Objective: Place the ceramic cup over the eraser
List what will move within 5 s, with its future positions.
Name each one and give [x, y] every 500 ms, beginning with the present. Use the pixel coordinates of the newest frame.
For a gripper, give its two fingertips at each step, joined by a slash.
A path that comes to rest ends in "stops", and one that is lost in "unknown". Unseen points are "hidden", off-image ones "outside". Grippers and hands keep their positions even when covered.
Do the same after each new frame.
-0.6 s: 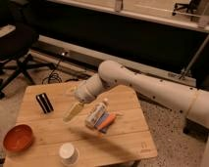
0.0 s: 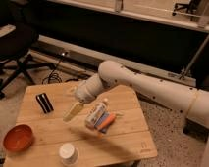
white ceramic cup: [69, 155] [69, 155] [69, 155] [69, 155] [69, 155] [69, 155] [69, 155] [69, 155] [68, 154] [63, 145] [47, 119]
robot's right gripper: [64, 98]/[65, 121] [64, 98]/[65, 121] [64, 98]/[65, 121] [65, 99]/[67, 123] [66, 112]/[78, 136] [56, 132]/[73, 156] [55, 142]/[73, 165] [58, 142]/[74, 165] [60, 150]/[70, 163] [58, 147]/[59, 148] [39, 124]/[40, 125]

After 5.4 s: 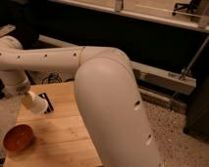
white ceramic cup: [37, 104] [41, 88] [43, 92] [40, 93] [38, 91] [40, 91] [42, 93] [43, 95] [43, 100] [45, 107] [47, 111]
robot's right gripper: [28, 106]/[29, 107] [35, 88]/[35, 89] [36, 92]/[36, 93] [33, 92]/[34, 93] [31, 92]/[31, 93] [29, 89]/[29, 91] [34, 92]/[35, 93] [36, 93]/[36, 95] [36, 94]/[39, 104] [36, 94]/[42, 111] [30, 98]/[38, 114]

